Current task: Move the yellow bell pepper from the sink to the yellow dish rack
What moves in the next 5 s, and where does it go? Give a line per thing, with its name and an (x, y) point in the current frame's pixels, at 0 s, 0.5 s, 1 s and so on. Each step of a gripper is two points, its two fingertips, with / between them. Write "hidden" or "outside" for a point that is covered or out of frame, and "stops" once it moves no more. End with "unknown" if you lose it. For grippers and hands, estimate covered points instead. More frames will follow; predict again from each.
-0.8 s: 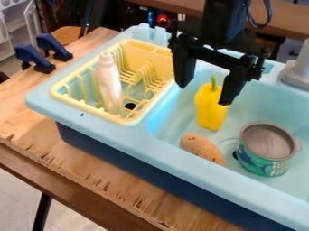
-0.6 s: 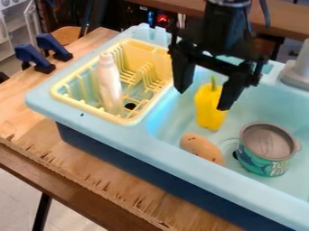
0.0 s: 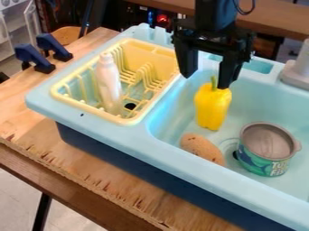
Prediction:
yellow bell pepper: (212, 105) (212, 105) (212, 105) (213, 103) (215, 80) (198, 38) (166, 11) (139, 29) (123, 41) (120, 39) (126, 44)
black robot gripper: (187, 77)/(223, 88) (197, 78)/(229, 88) (202, 83)/(227, 92) (209, 87)/(219, 90) (211, 63)/(218, 65) (193, 25)/(200, 26) (161, 0)/(168, 0) (133, 10)/(141, 11) (117, 20)/(124, 21) (114, 19)/(121, 21) (120, 22)/(130, 24)

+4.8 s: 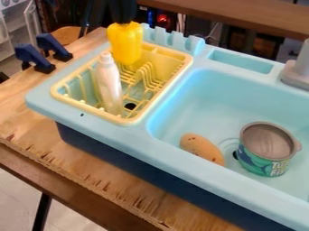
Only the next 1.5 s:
yellow bell pepper: (126, 41) (126, 47) (127, 53) (128, 58)
black robot gripper: (120, 23)/(127, 24) (120, 22)/(135, 25) (119, 22)/(144, 26) (119, 21)/(153, 26)

